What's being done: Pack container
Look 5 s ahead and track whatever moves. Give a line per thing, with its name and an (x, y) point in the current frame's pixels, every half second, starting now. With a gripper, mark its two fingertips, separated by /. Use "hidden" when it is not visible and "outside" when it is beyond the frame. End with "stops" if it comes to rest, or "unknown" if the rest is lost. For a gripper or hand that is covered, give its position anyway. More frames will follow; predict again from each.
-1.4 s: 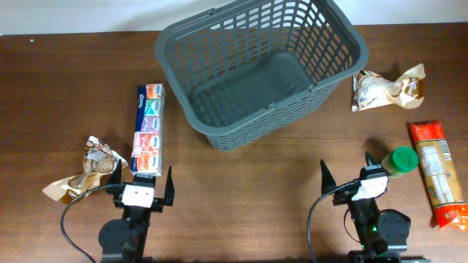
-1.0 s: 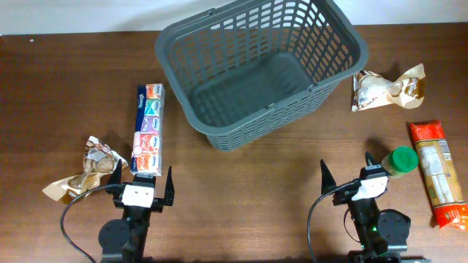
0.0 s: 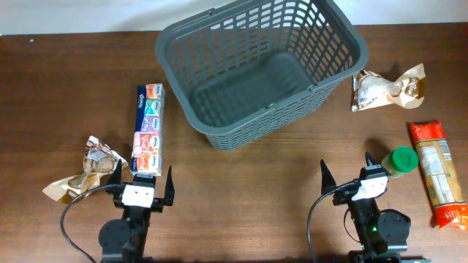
robot's left gripper: (126, 162)/(167, 167) (127, 162)/(168, 167) (175, 168)/(205, 190) (182, 172)/(209, 198) (125, 134)/(178, 168) (131, 138)/(177, 170) (186, 126)/(221, 167) (241, 174)/(270, 225) (263, 202)/(281, 241) (271, 194)/(271, 194) (276, 171)/(276, 171)
robot's right gripper: (325, 161)/(364, 153) (325, 161)/(364, 153) (322, 162)/(359, 153) (326, 159)/(363, 149) (354, 118)/(402, 108) (383, 85)/(440, 74) (372, 71)/(424, 65) (350, 46)/(395, 43) (337, 24)/(366, 23) (346, 39)/(346, 39) (343, 51)/(343, 51)

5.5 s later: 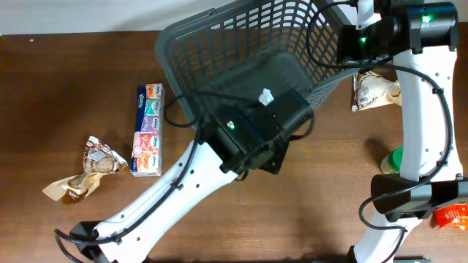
grey plastic basket: (260, 71) (260, 71) (260, 71) (262, 69) (265, 65) (269, 62) (272, 61) stops
robot's left gripper: (262, 151)/(262, 151) (263, 149)/(263, 149) (264, 146)/(264, 146) (253, 137)/(253, 137) (243, 129)/(243, 129) (223, 120)/(223, 120) (219, 115)/(219, 115) (211, 111)/(211, 111) (208, 115)/(208, 115) (210, 109)/(210, 109) (208, 111)/(208, 111)
robot's right gripper: (342, 52)/(342, 52) (338, 57)/(338, 57) (339, 62)/(339, 62) (342, 66)/(342, 66) (343, 73)/(343, 73) (343, 77)/(343, 77) (344, 81)/(344, 81) (341, 81)/(341, 81) (333, 82)/(333, 82) stops

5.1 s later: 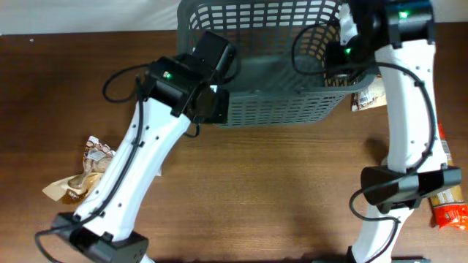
grey plastic basket: (273, 60) (273, 60) (273, 60) (271, 60) (266, 60) (261, 60) (249, 59) stops
robot's left gripper: (207, 111)/(207, 111) (144, 126)/(159, 127) (104, 135)/(160, 135) (105, 135)/(161, 135) (105, 135)/(161, 135) (106, 135)/(161, 135) (106, 135)/(161, 135) (84, 137)/(140, 130) (0, 172)/(54, 138) stops
robot's right gripper: (334, 72)/(334, 72) (401, 31)/(404, 32) (411, 23)/(451, 43) (403, 44)/(404, 44) (387, 45)/(387, 45) (359, 42)/(359, 42) (344, 43)/(344, 43) (368, 50)/(395, 61) (446, 52)/outside (435, 129)/outside (417, 133)/(443, 166)

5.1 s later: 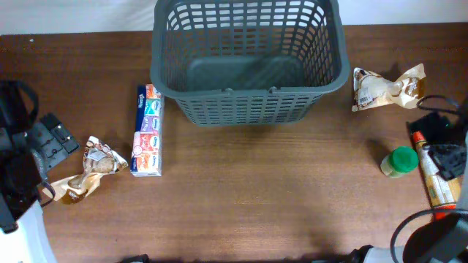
robot's right gripper: (414, 136)/(439, 170) (399, 148)/(420, 179) (397, 148)/(420, 178) (389, 141)/(414, 168) (393, 143)/(419, 170) (382, 154)/(409, 179) (380, 150)/(407, 174) (381, 149)/(407, 173) (385, 149)/(411, 174) (382, 152)/(408, 177) (381, 152)/(407, 177)

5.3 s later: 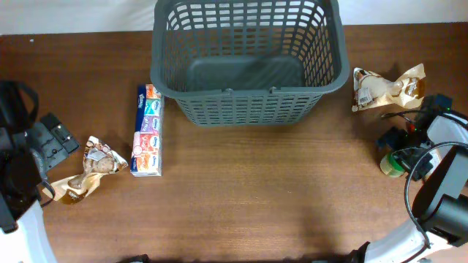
small jar with green lid: (399, 162) (395, 165) (419, 125) hidden hidden hidden hidden hidden hidden hidden hidden
robot's right gripper: (380, 152)/(406, 176) (384, 158)/(401, 173) (402, 136)/(419, 151) outside/(430, 2) (278, 2)/outside (271, 41)/(293, 39) (270, 65)/(291, 62) (268, 87)/(288, 84) (271, 92)/(291, 90) (272, 95)/(292, 92) (268, 95)/(297, 92)

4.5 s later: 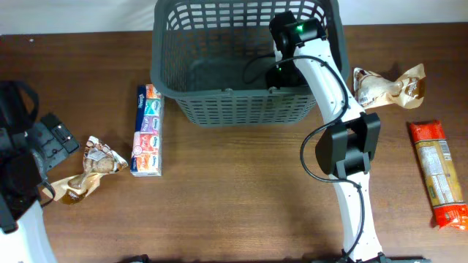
robot's right gripper: (272, 95)/(292, 92) (268, 95)/(297, 92) (271, 57)/(307, 54) (400, 13)/(445, 30) (445, 78)/outside (466, 109)/outside (456, 116)/outside (444, 131)/outside (447, 139)/outside (442, 156)/outside (439, 163)/outside

